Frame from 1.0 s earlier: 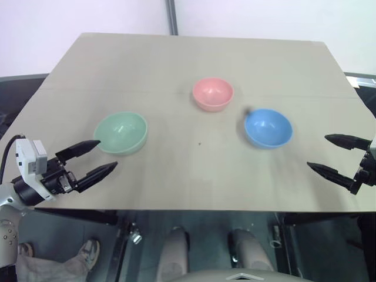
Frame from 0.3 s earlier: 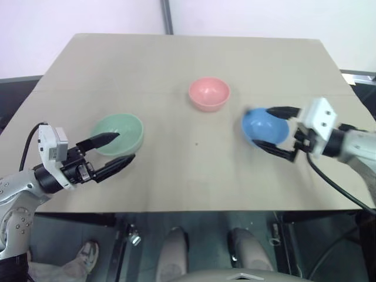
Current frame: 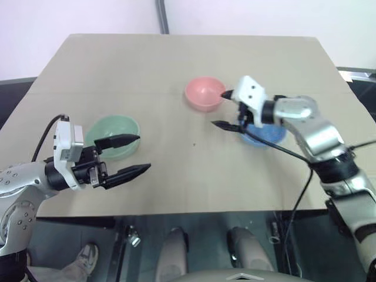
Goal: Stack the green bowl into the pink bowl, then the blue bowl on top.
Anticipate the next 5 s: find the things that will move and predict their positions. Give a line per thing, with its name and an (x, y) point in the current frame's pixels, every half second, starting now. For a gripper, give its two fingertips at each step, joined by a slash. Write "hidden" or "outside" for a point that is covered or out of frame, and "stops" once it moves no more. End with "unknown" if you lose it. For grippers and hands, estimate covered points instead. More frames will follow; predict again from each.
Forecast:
pink bowl: (205, 94) (203, 93) (204, 93) (195, 95) (195, 121) (192, 135) stops
green bowl: (112, 137) (109, 137) (110, 136) (111, 136) (113, 136) (112, 136) (103, 131) (139, 96) (197, 130) (195, 130) (194, 129)
left gripper: (140, 137)/(152, 164) (129, 139)/(146, 163) (111, 137)/(133, 155) (117, 135)/(138, 153) (117, 137)/(136, 155) (115, 140)/(132, 156) (113, 144)/(122, 152) (146, 122)/(151, 126) (191, 120)/(186, 149) (173, 119)/(177, 150) (160, 120)/(170, 152)
right gripper: (220, 95)/(211, 122) (206, 102)/(197, 122) (203, 110)/(199, 117) (197, 115)/(196, 120) (209, 131)/(208, 145) (220, 132)/(219, 157) (224, 125)/(222, 149) (228, 127)/(224, 151) (243, 125)/(236, 147) (249, 126)/(241, 145) (256, 130)/(248, 145)

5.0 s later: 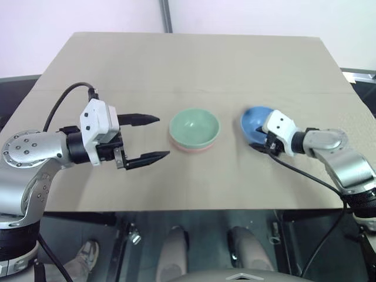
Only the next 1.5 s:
blue bowl: (264, 126) (255, 113) (200, 105) (202, 124)
left gripper: (160, 120)/(170, 152) (157, 118)/(172, 147) (143, 129)/(156, 157) (136, 127)/(151, 152)
right gripper: (256, 130)/(248, 145) (248, 126)/(239, 134) (199, 122)/(190, 132) (201, 110)/(196, 135)

